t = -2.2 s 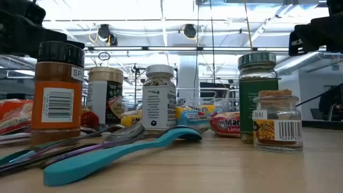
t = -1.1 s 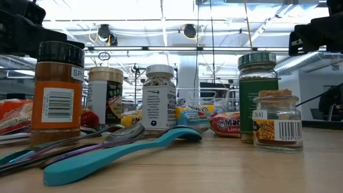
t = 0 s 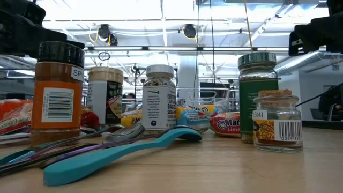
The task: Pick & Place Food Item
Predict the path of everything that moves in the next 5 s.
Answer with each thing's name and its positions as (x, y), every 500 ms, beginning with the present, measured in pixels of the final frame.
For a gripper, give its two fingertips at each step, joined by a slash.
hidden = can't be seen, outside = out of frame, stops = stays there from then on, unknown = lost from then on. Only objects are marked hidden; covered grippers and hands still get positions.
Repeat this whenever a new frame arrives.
robot's left gripper: (85, 46)/(69, 38) (85, 46)/(69, 38) (85, 46)/(69, 38) (85, 46)/(69, 38) (85, 46)/(69, 38) (85, 22)/(69, 10) (86, 31)/(71, 9) (78, 50)/(70, 26) (44, 95)/(41, 87) (46, 108)/(46, 104) (39, 117)/(38, 116)
robot's right gripper: (310, 41)/(296, 45) (310, 41)/(297, 45) (310, 41)/(297, 45) (309, 27)/(295, 32) stops

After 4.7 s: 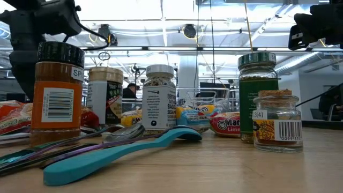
orange ramen packet: (18, 113) (16, 112) (19, 105) (97, 50) (147, 31) (173, 40) (187, 41) (188, 46) (189, 50) (192, 54) (230, 70)
robot's left gripper: (43, 113)/(43, 110) (35, 118)/(35, 118) (54, 105)/(54, 105) (111, 33)/(111, 33) (154, 18)/(154, 18) (177, 25)/(177, 25) (190, 24)/(190, 24) (190, 28)/(190, 28) (190, 30)/(190, 30) (187, 27)/(190, 25) (170, 30)/(182, 30)
robot's right gripper: (309, 27)/(295, 32) (309, 27)/(295, 32) (309, 27)/(295, 32) (309, 27)/(295, 32) (305, 26)/(293, 31) (285, 6)/(279, 13) (250, 27)/(249, 35) (199, 32)/(203, 39) (198, 37)/(200, 39) (200, 41)/(200, 42) (231, 57)/(231, 57)

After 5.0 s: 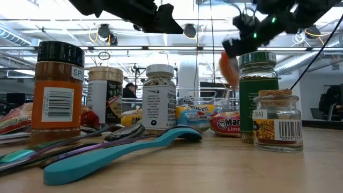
orange ramen packet: (230, 70) (229, 95) (227, 104) stops
yellow ramen packet: (138, 121) (138, 121) (138, 121) (138, 121) (138, 121) (138, 121) (138, 121) (138, 121) (138, 121) (138, 121) (138, 106)
red ramen packet: (46, 118) (46, 118) (46, 118) (46, 118) (46, 118) (45, 118) (40, 118) (30, 117) stops
spice bottle with tan lid: (105, 99) (105, 99) (105, 99) (105, 99) (105, 99) (104, 99) (98, 98) (82, 97) (78, 98) stops
robot's left gripper: (170, 30)/(182, 30) (173, 29)/(184, 28) (173, 30)/(185, 28) (173, 32)/(184, 30) (171, 42)/(182, 41) (134, 86)/(141, 86) (135, 101)/(141, 98) (141, 96)/(146, 95) (141, 101)/(144, 99) (134, 110)/(138, 110) (132, 113)/(135, 114)
robot's right gripper: (231, 57)/(231, 57) (231, 86)/(231, 86) (226, 95)/(227, 95) (222, 82)/(231, 81) (221, 44)/(224, 50) (221, 37)/(221, 44) stops

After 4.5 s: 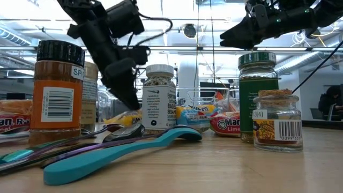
yellow ramen packet: (138, 121) (138, 106) (138, 91) (143, 70) (163, 37) (169, 28) (169, 28) (170, 35) (201, 55) (232, 75) (242, 84)
robot's left gripper: (134, 110)/(138, 110) (132, 113)/(135, 114) (134, 105)/(135, 105) (143, 52)/(143, 52) (159, 22)/(159, 21) (161, 14)/(161, 14) (161, 14)/(161, 13) (160, 25)/(161, 23) (152, 34)/(159, 29) stops
robot's right gripper: (221, 37)/(221, 44) (221, 37)/(221, 44) (221, 37)/(221, 44) (221, 37)/(221, 43) (214, 44)/(213, 48) (194, 30)/(194, 28) (194, 25)/(194, 24) (196, 26)/(196, 26) (214, 36)/(214, 36) (229, 58)/(229, 58) (238, 64)/(238, 64)

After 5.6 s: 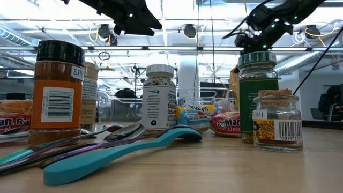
yellow ramen packet: (244, 87) (243, 93) (242, 98) stops
red ramen packet: (28, 116) (28, 116) (28, 116) (28, 116) (28, 116) (28, 116) (28, 116) (28, 116) (28, 116) (40, 102) (53, 87)
spice bottle with tan lid: (78, 98) (78, 98) (78, 98) (78, 98) (78, 98) (78, 98) (78, 98) (78, 98) (78, 98) (82, 98) (85, 98)
robot's left gripper: (154, 33)/(162, 27) (154, 33)/(162, 27) (154, 35)/(161, 29) (154, 35)/(161, 29) (154, 35)/(161, 29) (154, 35)/(161, 29) (124, 49)/(128, 41) (72, 74)/(73, 68) (61, 102)/(61, 100) (54, 112)/(54, 111) (60, 104)/(60, 104)
robot's right gripper: (236, 71)/(236, 71) (243, 76)/(243, 76) (236, 81)/(236, 81) (240, 83)/(240, 83) (230, 79)/(239, 77) (217, 60)/(227, 57) (211, 54)/(216, 54) stops

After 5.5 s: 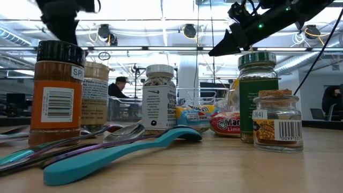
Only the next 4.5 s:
red ramen packet: (65, 72) (116, 50) (154, 48) (167, 51) (168, 52) (169, 53) (188, 54) (229, 61) (244, 89) hidden
robot's left gripper: (80, 53)/(81, 53) (119, 21)/(119, 21) (155, 30)/(155, 30) (167, 30)/(167, 30) (169, 30)/(169, 30) (168, 32)/(168, 32) (165, 28)/(173, 25) (158, 26)/(170, 21) (157, 29)/(169, 25) (157, 30)/(169, 25)
robot's right gripper: (211, 54)/(216, 55) (209, 50)/(215, 52) (202, 33)/(207, 41) (189, 39)/(196, 46) (179, 42)/(186, 50) (182, 45)/(184, 48) (192, 48)/(192, 48) (237, 52)/(237, 52) (253, 78)/(253, 78) (258, 90)/(258, 90)

